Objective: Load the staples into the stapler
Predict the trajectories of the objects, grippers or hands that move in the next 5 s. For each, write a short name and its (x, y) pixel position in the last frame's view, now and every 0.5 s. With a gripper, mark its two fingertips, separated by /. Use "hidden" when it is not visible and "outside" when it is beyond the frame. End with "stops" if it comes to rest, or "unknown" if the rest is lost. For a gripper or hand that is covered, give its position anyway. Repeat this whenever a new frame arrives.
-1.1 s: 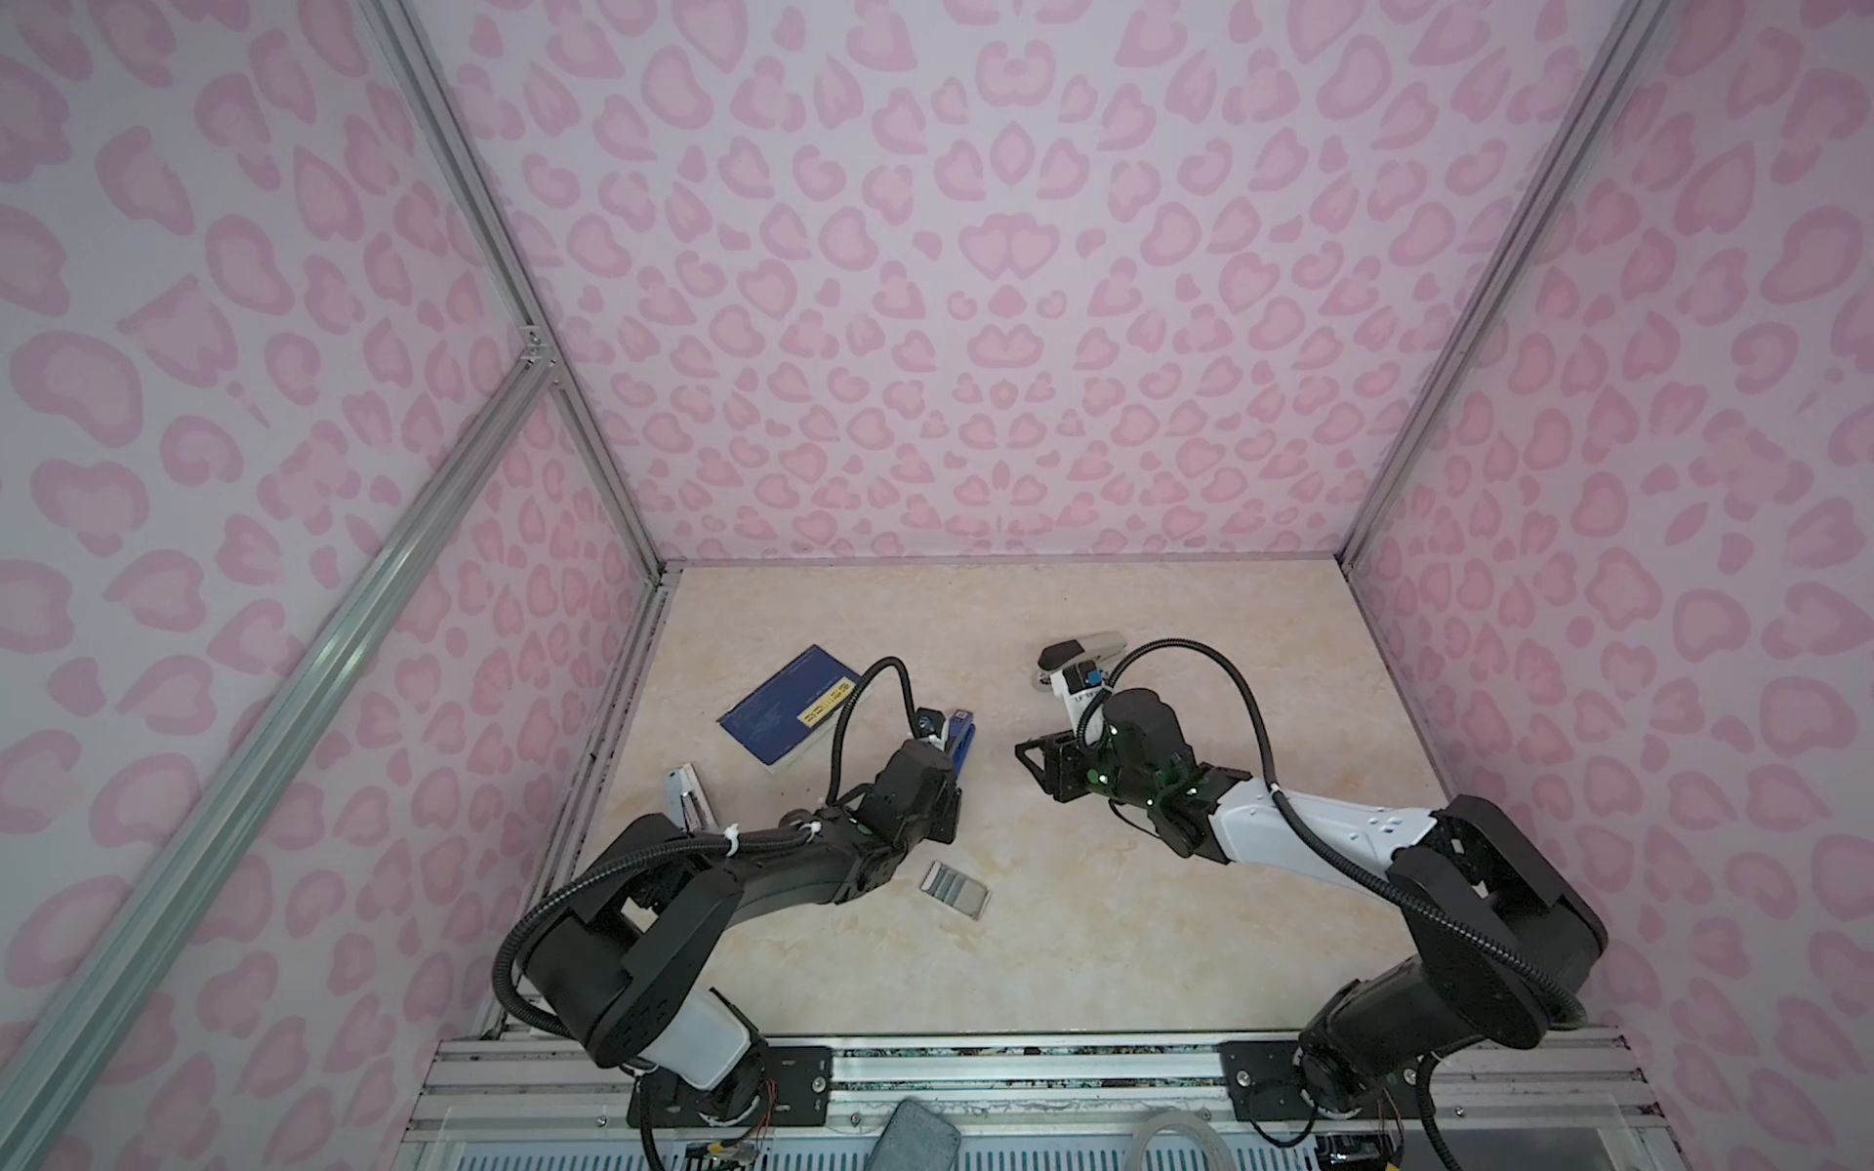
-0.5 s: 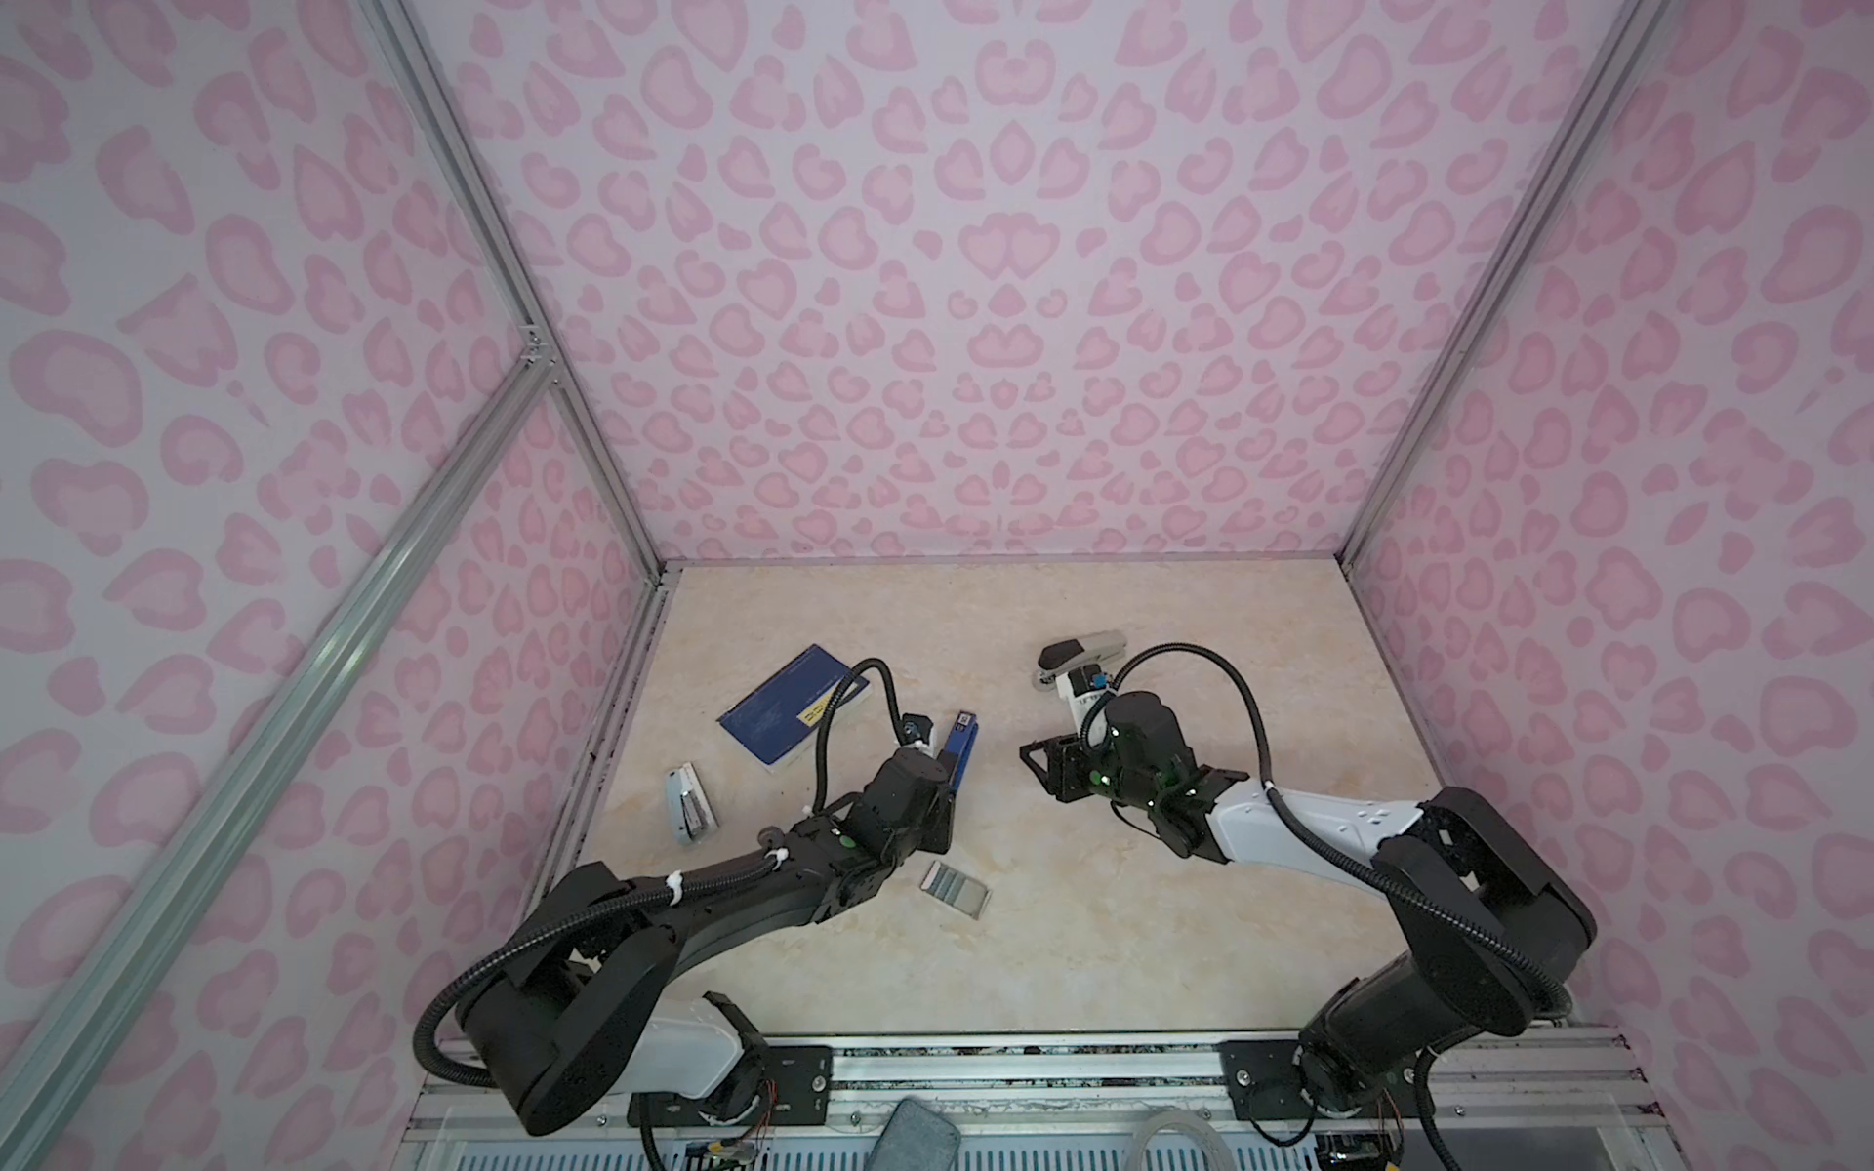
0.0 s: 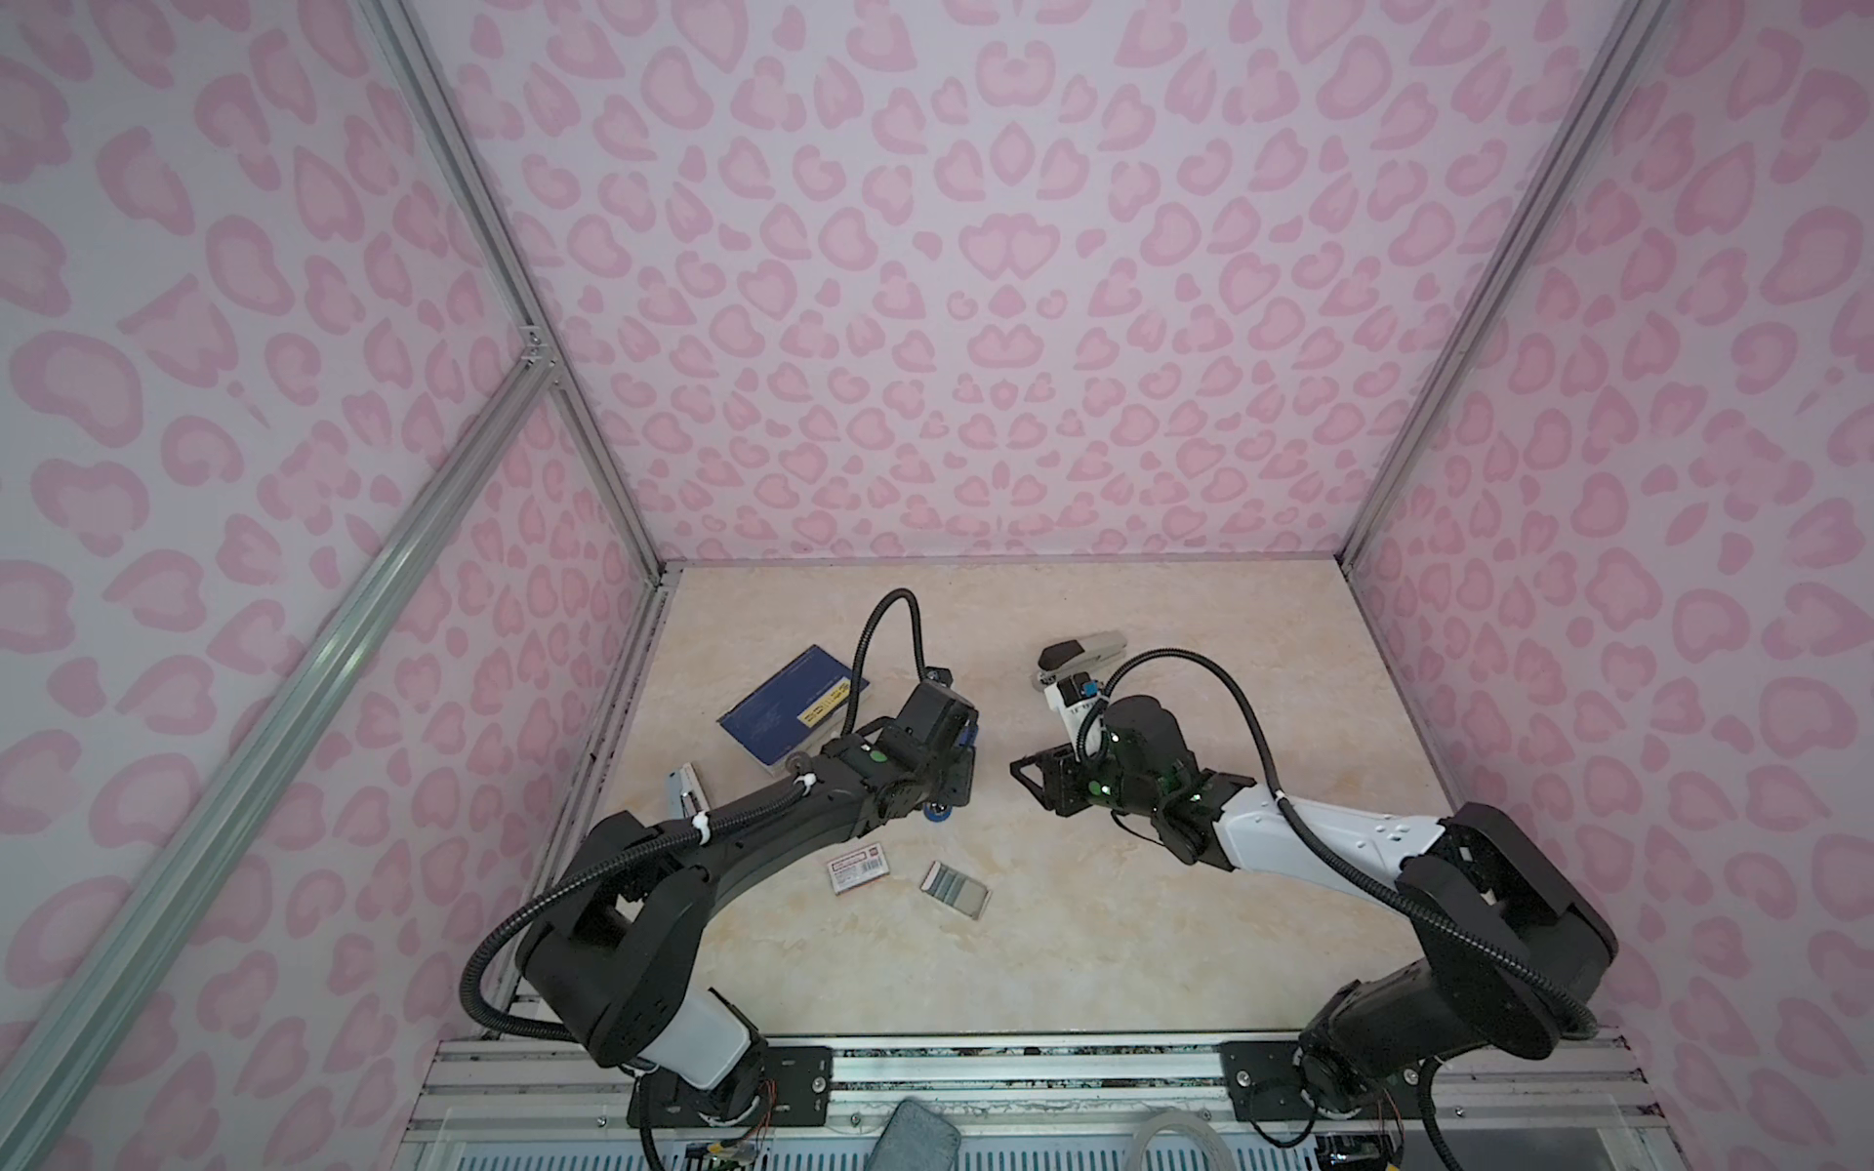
blue stapler: (949, 767) (949, 767) (953, 759) (956, 751) (960, 744) (965, 729) (970, 714) stops
robot's left gripper: (924, 761)/(966, 767) (932, 778)/(958, 784) (940, 777)/(959, 781) (943, 771)/(962, 774) (947, 759)/(966, 762) (950, 752)/(969, 754) (960, 721)/(978, 723) (951, 706)/(987, 710) (901, 725)/(966, 726) (828, 743)/(903, 737) (695, 745)/(775, 722)
robot's right gripper: (1013, 766)/(1034, 759) (1018, 789)/(1039, 781) (1019, 789)/(1040, 781) (1030, 782)/(1051, 775) (1052, 771)/(1074, 766) (1056, 772)/(1078, 767) (1056, 771)/(1078, 767) (1053, 767)/(1079, 762) (1049, 761)/(1079, 755) (1043, 743)/(1101, 729) (1166, 701)/(1245, 704)

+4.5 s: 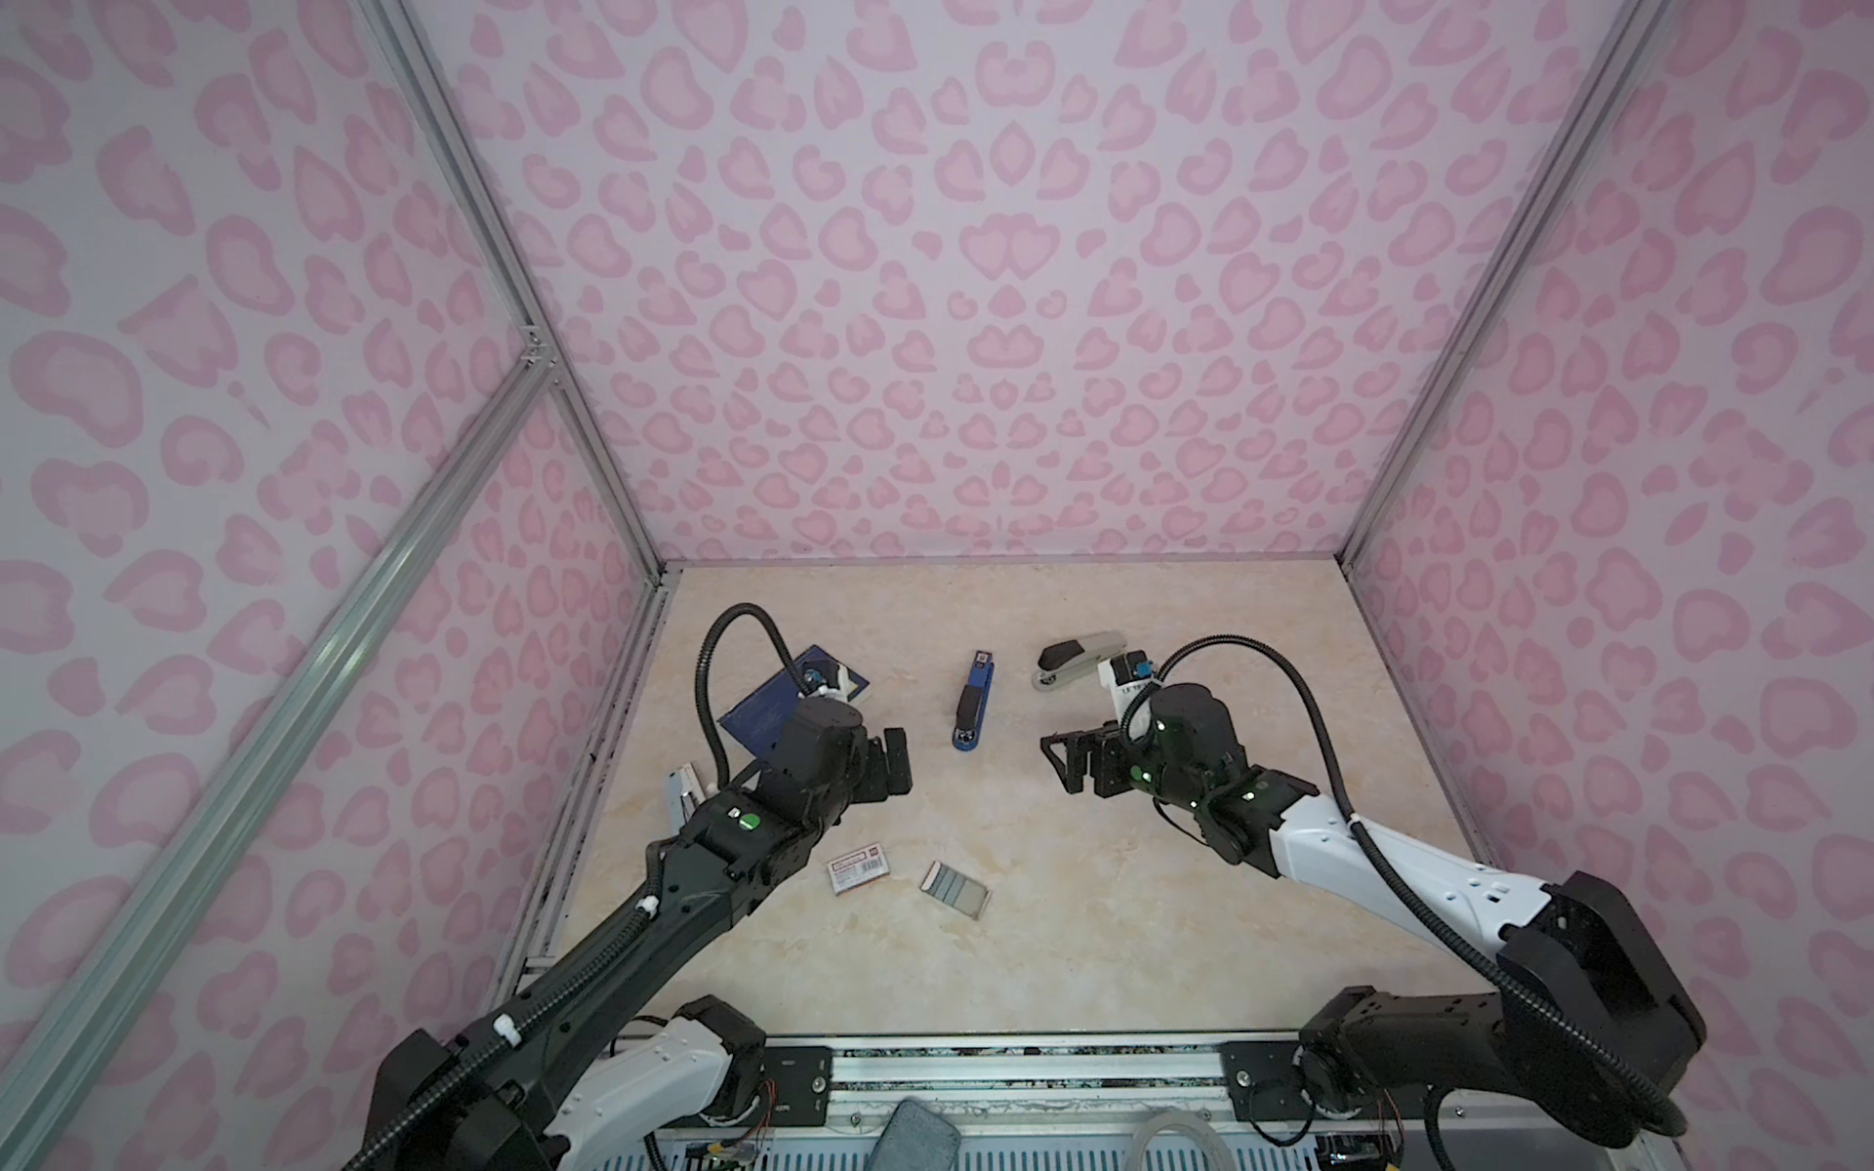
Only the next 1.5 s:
robot's left gripper: (828, 743)/(903, 737) (695, 745)/(775, 722) (685, 742)/(758, 719) (704, 740)/(775, 726)
robot's right gripper: (1043, 743)/(1101, 729) (1166, 701)/(1245, 704) (1253, 716)/(1332, 733) (1253, 715)/(1330, 728)

